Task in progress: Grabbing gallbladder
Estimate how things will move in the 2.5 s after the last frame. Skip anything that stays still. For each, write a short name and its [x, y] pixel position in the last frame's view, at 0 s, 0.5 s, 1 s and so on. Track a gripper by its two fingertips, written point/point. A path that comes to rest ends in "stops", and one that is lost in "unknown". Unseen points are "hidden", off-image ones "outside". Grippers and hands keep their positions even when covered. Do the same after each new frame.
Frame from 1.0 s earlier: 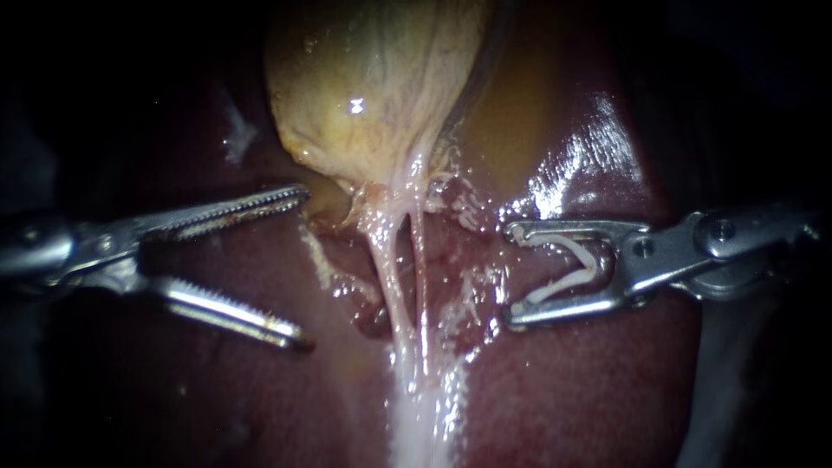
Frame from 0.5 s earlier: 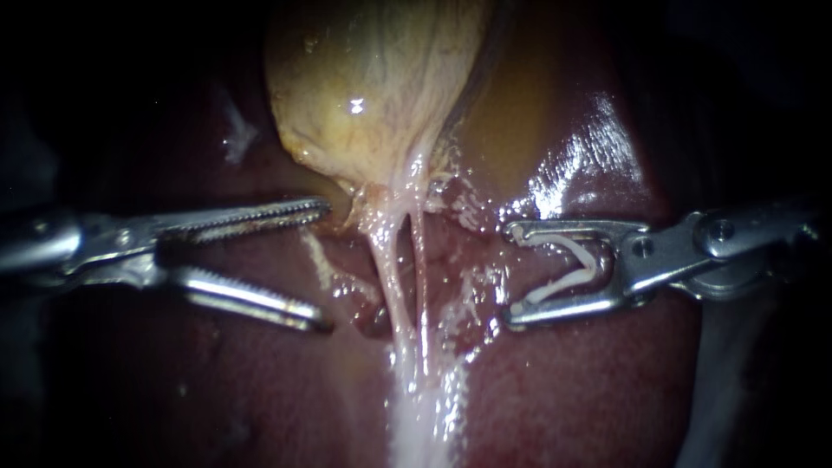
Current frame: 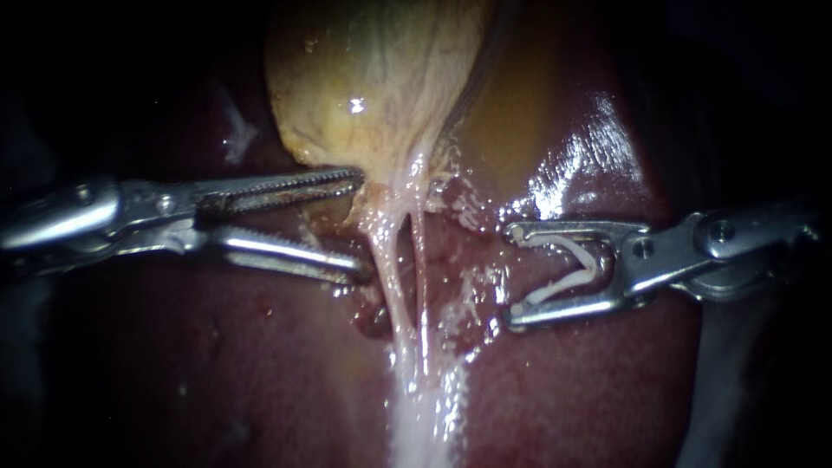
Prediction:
left gripper: [363, 177]/[370, 274] [386, 173]/[397, 244] [391, 206]/[395, 224] [375, 194]/[379, 205] [355, 168]/[359, 180] [344, 153]/[348, 166]

